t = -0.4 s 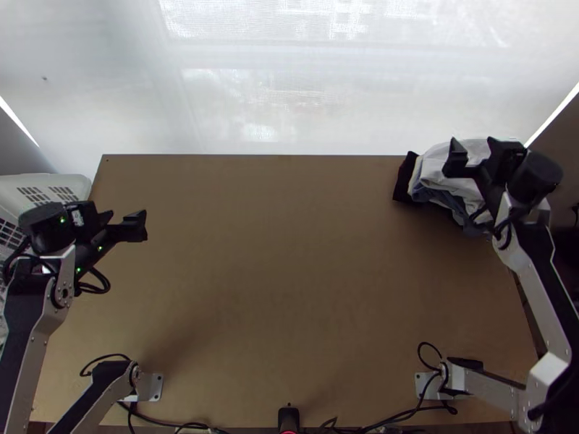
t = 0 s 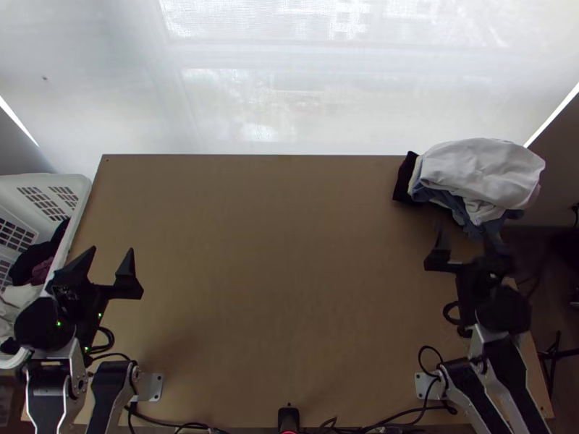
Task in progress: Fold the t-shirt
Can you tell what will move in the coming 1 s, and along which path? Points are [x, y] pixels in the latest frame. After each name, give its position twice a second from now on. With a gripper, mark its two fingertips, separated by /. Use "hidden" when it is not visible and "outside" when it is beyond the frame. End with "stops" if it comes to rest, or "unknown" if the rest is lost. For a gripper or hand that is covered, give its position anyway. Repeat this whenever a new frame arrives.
robot's left gripper: [97, 245]/[136, 248] [110, 277]/[143, 273] [111, 282]/[143, 276]
robot's right gripper: [437, 218]/[480, 219] [448, 261]/[484, 272] [468, 269]/[497, 290]

